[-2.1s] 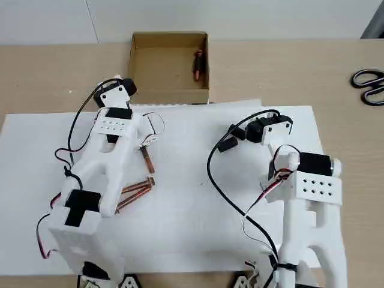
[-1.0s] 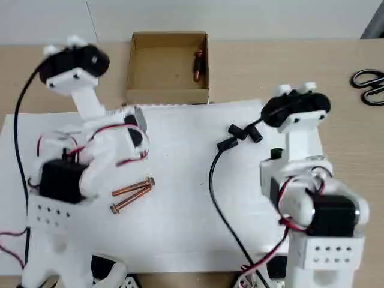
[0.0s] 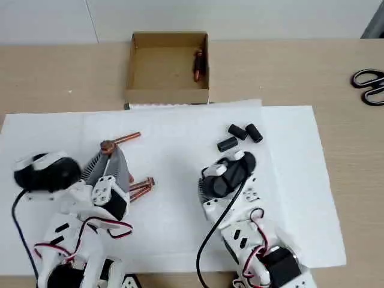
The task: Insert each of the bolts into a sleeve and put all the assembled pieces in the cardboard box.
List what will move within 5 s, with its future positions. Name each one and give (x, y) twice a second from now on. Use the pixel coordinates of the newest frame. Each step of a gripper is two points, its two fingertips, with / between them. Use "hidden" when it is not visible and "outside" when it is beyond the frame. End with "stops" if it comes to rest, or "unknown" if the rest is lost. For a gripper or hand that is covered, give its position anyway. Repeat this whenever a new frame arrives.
copper bolt: (119, 163) (133, 157) (155, 166) (163, 174) (172, 181) (174, 193) (175, 195) (177, 198) (188, 189) (209, 177) (227, 160)
black sleeve: hidden (182, 185) (172, 191) (173, 191) (175, 190) (174, 191) (174, 192) (175, 194) (186, 185) (208, 174) (226, 159)
left gripper: (106, 150)/(117, 146) (116, 145)/(128, 140) (140, 152)/(152, 148) (149, 159)/(161, 156) (158, 166)/(170, 164) (160, 180)/(174, 179) (159, 179)/(178, 180) (145, 168)/(175, 173) (117, 159)/(128, 159) (109, 168)/(116, 167) (108, 179)/(114, 178)
right gripper: (201, 179)/(214, 174) (175, 189)/(189, 182) (163, 193)/(178, 183) (165, 193)/(179, 182) (167, 193)/(181, 182) (166, 193)/(179, 182) (166, 193)/(179, 183) (165, 195)/(180, 183) (174, 184)/(191, 174) (197, 171)/(213, 165) (215, 155)/(231, 152)

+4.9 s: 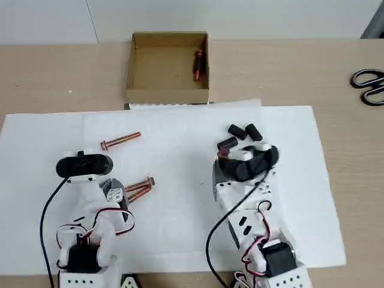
copper bolt: (228, 167) (223, 133) (197, 67) (184, 60) (184, 67) (188, 68) (191, 69) stops
black sleeve: (227, 166) (222, 131) (197, 65) (184, 58) (183, 65) (188, 67) (191, 69) stops
right gripper: (217, 161)/(232, 158) (211, 128)/(227, 125) (190, 70)/(203, 66) (177, 63)/(190, 59) (178, 70)/(191, 66) (184, 72)/(198, 69) (194, 80)/(208, 77) (216, 107)/(229, 101) (228, 121)/(241, 113) (231, 131)/(244, 120) (232, 136)/(244, 125)

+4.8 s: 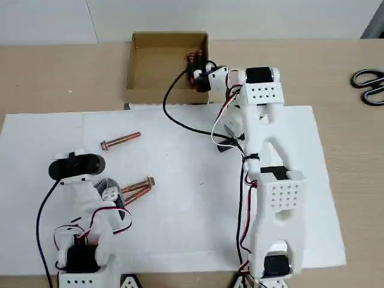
black sleeve: (238, 132) (239, 133) (238, 133) (234, 129) (232, 124) hidden (236, 172) (248, 172) (262, 171) (266, 173) (266, 177)
black sleeve: hidden hidden (300, 116) (333, 109) (362, 102) (359, 104) (353, 107) (342, 111) (326, 118) (319, 121) (319, 122)
left gripper: (104, 179)/(110, 178) (104, 179)/(110, 178) (104, 179)/(110, 178) (104, 179)/(110, 178) (104, 179)/(110, 178) (101, 173)/(107, 172) (87, 150)/(93, 149) (97, 126)/(103, 126) (118, 130)/(124, 134) (127, 147)/(133, 155) (129, 161)/(134, 172)
right gripper: (232, 136)/(244, 124) (233, 138)/(244, 127) (233, 138)/(242, 127) (228, 133)/(238, 124) (225, 127)/(236, 120) (220, 125)/(233, 122) (227, 162)/(240, 159) (242, 176)/(255, 175) (256, 175)/(269, 176) (259, 176)/(272, 178) (259, 179)/(272, 181)

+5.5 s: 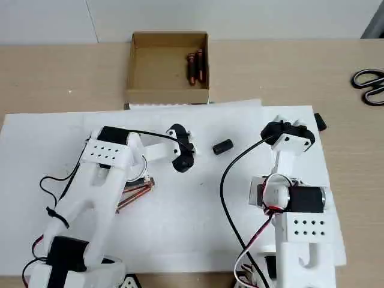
copper bolt: (134, 187) (134, 187) (135, 188) (135, 189) (134, 191) (134, 194) (134, 191) (134, 189) (133, 170) (131, 170) (128, 137)
black sleeve: (266, 181) (266, 181) (266, 181) (266, 181) (266, 181) (266, 181) (266, 181) (267, 178) (265, 175) (268, 170) (258, 170)
left gripper: (131, 176)/(136, 189) (134, 181)/(138, 192) (135, 179)/(139, 190) (135, 176)/(139, 187) (135, 182)/(139, 192) (136, 188)/(140, 196) (137, 184)/(141, 191) (139, 175)/(143, 182) (141, 160)/(146, 166) (133, 151)/(142, 154) (122, 123)/(136, 124)
right gripper: (259, 182)/(272, 184) (259, 182)/(272, 184) (259, 182)/(272, 184) (259, 182)/(272, 184) (259, 182)/(272, 184) (259, 182)/(272, 184) (259, 182)/(272, 184) (260, 180)/(274, 182) (257, 180)/(272, 180) (259, 176)/(275, 176) (248, 169)/(265, 166)

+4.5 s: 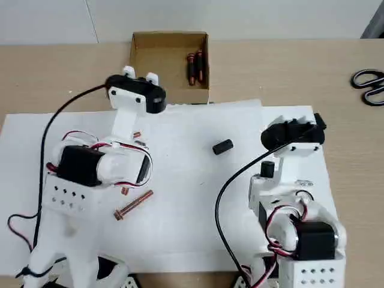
copper bolt: (131, 170) (128, 137) (127, 142) (126, 147) (129, 153) (148, 159) (167, 166) (170, 167) (179, 182) (181, 186) (183, 189)
black sleeve: (268, 170) (258, 170) (237, 171) (217, 172) (199, 174) (190, 179) (182, 185) stops
left gripper: (133, 151)/(142, 154) (122, 123)/(136, 124) (119, 131)/(132, 130) (115, 138)/(127, 135) (116, 146)/(128, 141) (134, 151)/(147, 147) (153, 157)/(166, 153) (158, 157)/(172, 154) (168, 171)/(182, 169) (170, 175)/(185, 182) (172, 178)/(188, 194)
right gripper: (259, 176)/(275, 176) (248, 169)/(265, 166) (228, 172)/(245, 168) (209, 176)/(224, 170) (192, 180)/(207, 172) (183, 185)/(198, 177) (175, 191)/(190, 181) stops

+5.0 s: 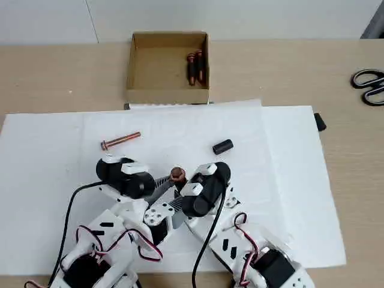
copper bolt: (183, 189) (177, 179) (171, 169) (164, 160) stops
black sleeve: (182, 185) (176, 176) (170, 167) (164, 158) stops
left gripper: (172, 178)/(188, 194) (160, 172)/(174, 183) (148, 167)/(159, 172) (136, 161)/(144, 161) (139, 163)/(151, 167) (141, 163)/(163, 169) (144, 160)/(170, 166) (149, 154)/(170, 160) (154, 148)/(171, 154) (141, 137)/(157, 141) (117, 123)/(131, 124)
right gripper: (175, 191)/(190, 181) (176, 188)/(188, 181) (178, 186)/(186, 181) (179, 184)/(185, 181) (186, 179)/(191, 177) (197, 172)/(202, 170) (208, 165)/(214, 163) (219, 160)/(226, 158) (229, 155)/(237, 153) (227, 154)/(235, 151) (216, 157)/(226, 152)

